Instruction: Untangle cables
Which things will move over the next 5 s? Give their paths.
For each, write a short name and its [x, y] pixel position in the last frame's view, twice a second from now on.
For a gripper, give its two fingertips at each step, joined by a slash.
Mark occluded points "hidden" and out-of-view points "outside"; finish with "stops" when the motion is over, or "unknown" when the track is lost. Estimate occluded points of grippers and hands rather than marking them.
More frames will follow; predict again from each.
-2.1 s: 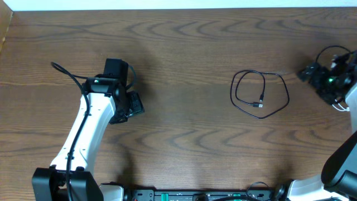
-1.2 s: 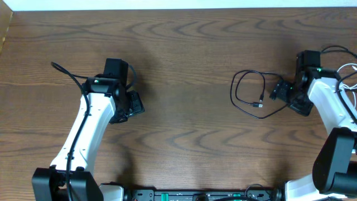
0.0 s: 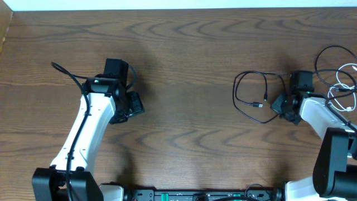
black USB cable: [258, 95] [270, 91] [313, 91] [352, 92] [343, 101] [343, 101] hidden [343, 101] stops
robot's left gripper: [121, 116]/[138, 109] [121, 116]/[138, 110] [121, 116]/[138, 110] [121, 116]/[138, 110] [122, 116]/[138, 109] [139, 96]/[156, 92] [142, 106]/[160, 106] [133, 127]/[151, 126] [133, 132]/[151, 131] [123, 127]/[151, 126] [122, 127]/[150, 126]
robot's right gripper: [281, 111]/[281, 111] [309, 81]/[309, 81] outside outside outside [290, 64]/[315, 76] [253, 84]/[280, 87] [245, 112]/[271, 113] [251, 102]/[279, 103] [269, 108]/[302, 109] [270, 108]/[303, 109]

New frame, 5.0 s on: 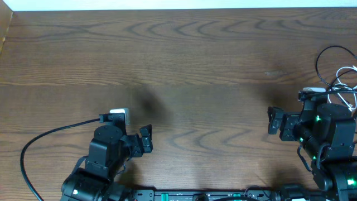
robot's right gripper: [270, 108]/[303, 109] [271, 113]/[305, 115] [282, 108]/[318, 110] [281, 109]/[317, 109] [277, 105]/[312, 104] [272, 106]/[306, 105] [264, 113]/[295, 111] stops

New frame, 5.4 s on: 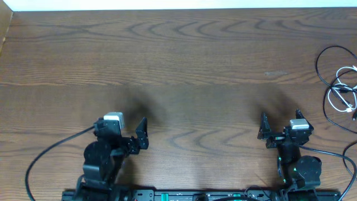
robot's left gripper: [117, 117]/[145, 119] [124, 110]/[151, 118] [121, 106]/[151, 117] [120, 110]/[149, 120] [111, 112]/[140, 115] [111, 113]/[140, 115] [114, 113]/[143, 116] stops

